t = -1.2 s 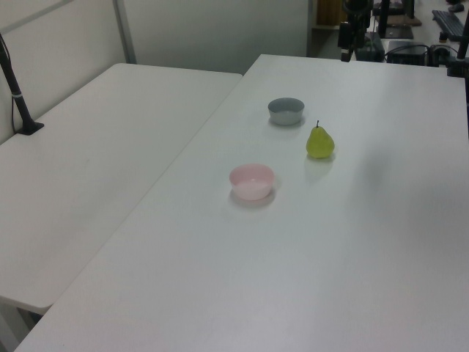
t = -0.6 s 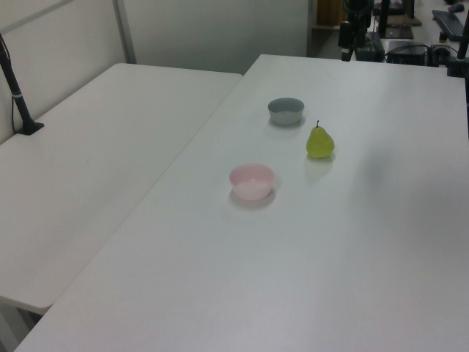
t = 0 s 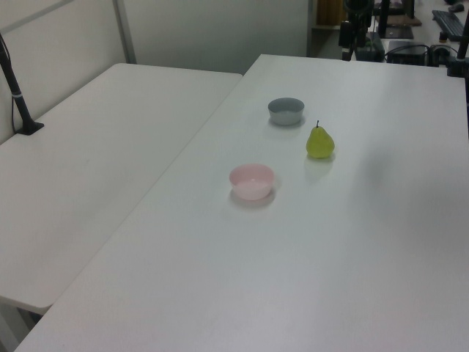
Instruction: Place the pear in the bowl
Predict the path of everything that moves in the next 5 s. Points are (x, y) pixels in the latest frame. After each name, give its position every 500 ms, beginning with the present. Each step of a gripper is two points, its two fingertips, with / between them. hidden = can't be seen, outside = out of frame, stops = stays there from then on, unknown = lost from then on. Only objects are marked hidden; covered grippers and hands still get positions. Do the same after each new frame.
green pear: (320, 143) (320, 143) (320, 143) (320, 143) (320, 143) (320, 143) (320, 131) (322, 94) (311, 92) (279, 114) (260, 129)
gripper: (360, 48)/(347, 61) (359, 50)/(346, 64) (340, 75)/(331, 90) (324, 116)/(319, 133) (324, 135)/(322, 153) (323, 139)/(322, 156) (321, 133)/(320, 147) (328, 84)/(327, 97) (320, 87)/(319, 101) (275, 119)/(271, 131) (265, 127)/(260, 140)

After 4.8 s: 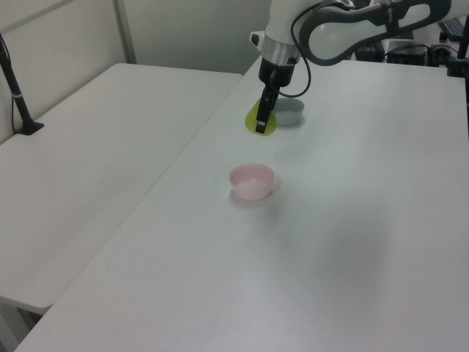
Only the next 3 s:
green pear: (261, 119) (259, 147) (257, 163) (254, 173) stops
gripper: (265, 119)/(260, 132) (264, 147)/(259, 161) (258, 164)/(252, 180) (259, 164)/(253, 184) (254, 150)/(246, 170) (286, 96)/(273, 112) (325, 64)/(311, 77)

